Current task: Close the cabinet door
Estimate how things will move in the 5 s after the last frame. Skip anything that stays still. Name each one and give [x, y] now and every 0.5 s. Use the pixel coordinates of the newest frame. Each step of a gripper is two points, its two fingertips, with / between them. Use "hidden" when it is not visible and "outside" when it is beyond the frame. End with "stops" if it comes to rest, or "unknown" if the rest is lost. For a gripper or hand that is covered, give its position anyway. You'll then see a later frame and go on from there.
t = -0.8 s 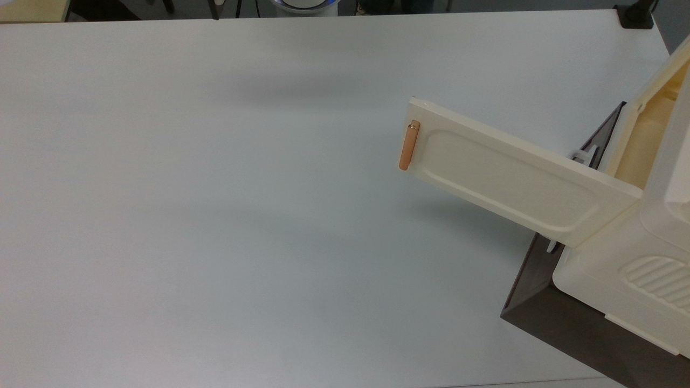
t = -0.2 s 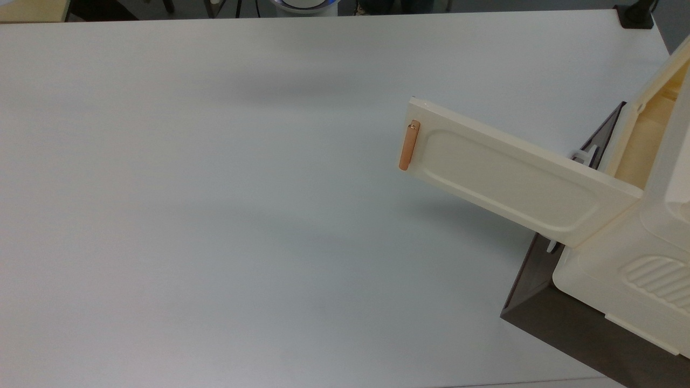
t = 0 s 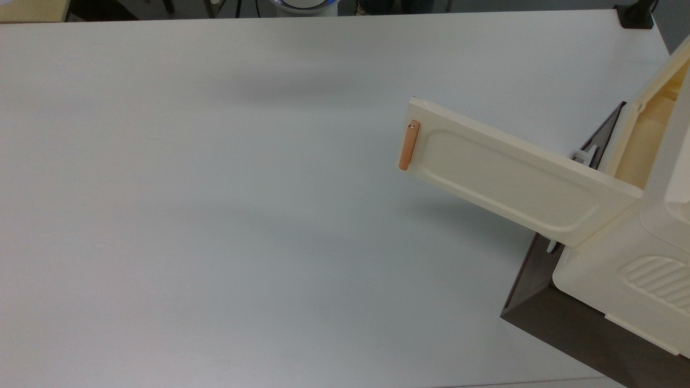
cream cabinet door with orange handle: [515, 172] [515, 172] [515, 172] [515, 172] [515, 172] [515, 172] [515, 172] [516, 170] [572, 148] [617, 140] [631, 149]
gripper: [155, 1]/[214, 15] [156, 1]/[215, 16] [158, 2]/[216, 16] [186, 17]/[215, 22] [200, 34]/[208, 35] [243, 72]/[249, 73] [368, 126]/[373, 126] [424, 141]/[427, 141] [490, 108]/[493, 108] [542, 86]/[546, 87] [541, 88]/[545, 88]

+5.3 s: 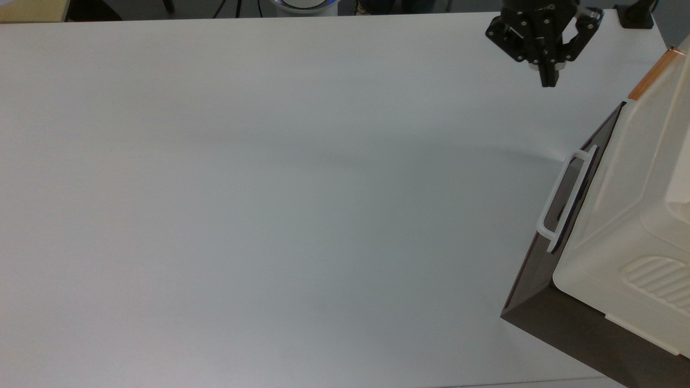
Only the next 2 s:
gripper: [549, 84]/[554, 84] [522, 86]/[531, 85] [370, 70]/[418, 67] [270, 60]/[330, 65] [210, 39]/[273, 49]

